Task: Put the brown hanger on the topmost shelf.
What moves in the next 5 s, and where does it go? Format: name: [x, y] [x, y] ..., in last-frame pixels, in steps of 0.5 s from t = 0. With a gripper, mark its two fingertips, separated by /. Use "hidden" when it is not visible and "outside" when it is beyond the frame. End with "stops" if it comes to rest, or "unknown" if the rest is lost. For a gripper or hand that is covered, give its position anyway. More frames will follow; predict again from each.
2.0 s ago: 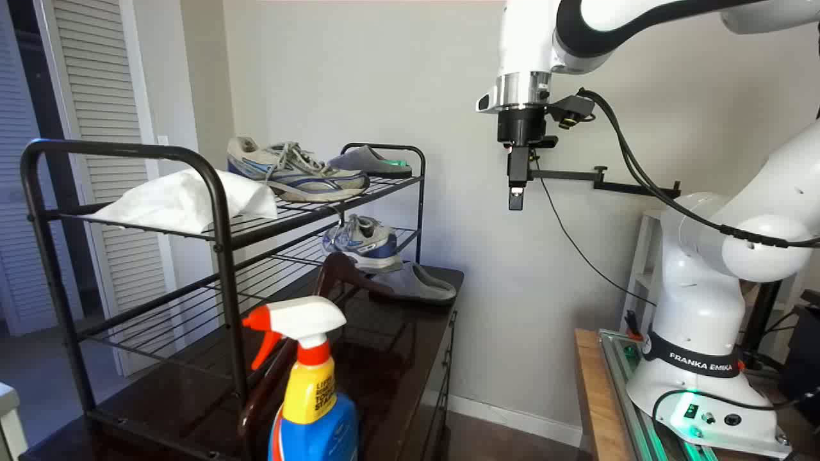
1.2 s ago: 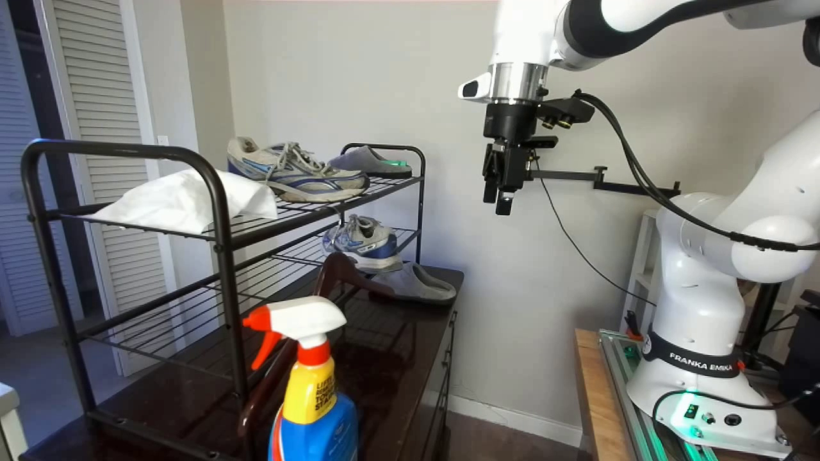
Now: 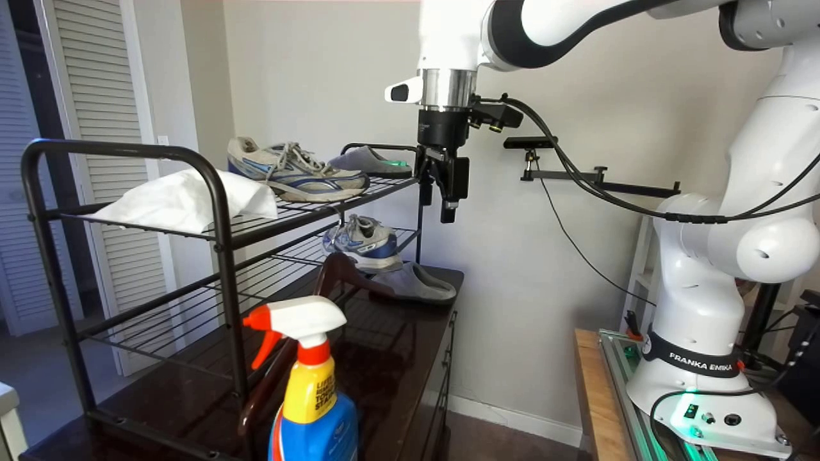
gripper: [425, 205]/[445, 222] [402, 231]/[417, 250] [393, 243]/[406, 264] [382, 255]/[402, 277] [376, 254]/[392, 276] [360, 238]/[375, 262] [346, 234]/[363, 259] [340, 242]/[353, 261] [335, 242]/[342, 256] [330, 245]/[333, 253] [325, 249]/[325, 251]

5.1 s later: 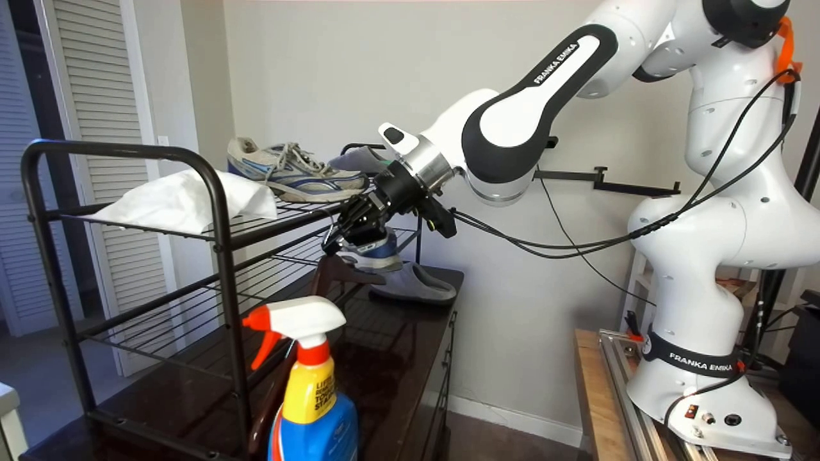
brown wooden hanger: [316, 310] [319, 308] [333, 299] [364, 303] [379, 296] [397, 286] [427, 288] [422, 262] [416, 236] [407, 195] [398, 159]
gripper: [324, 250]/[325, 251] [333, 246]/[334, 247] [345, 236]/[346, 237] [375, 253]/[376, 255] [390, 254]/[390, 255] [403, 229]/[403, 230] [457, 227]/[458, 228] [456, 233]/[457, 234] [434, 190]/[435, 191] [428, 144]/[429, 144] [414, 109]/[415, 110]

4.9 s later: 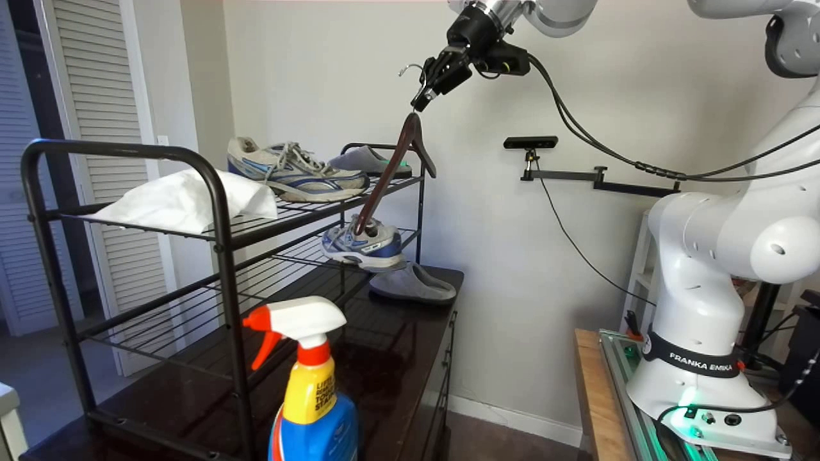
brown wooden hanger: [398, 159] [395, 159] [405, 132] [402, 131] [400, 130] [394, 134] [387, 143] [379, 151] [376, 157] [375, 162] [373, 168]
gripper: [415, 109]/[416, 110] [411, 112]/[412, 112] [416, 88]/[417, 89] [413, 76]/[415, 76] [399, 83]/[401, 83] [406, 96]/[407, 96] [396, 107]/[397, 107] [376, 112]/[377, 112] [354, 117]/[354, 117] [329, 118]/[329, 118] [323, 113]/[321, 115]

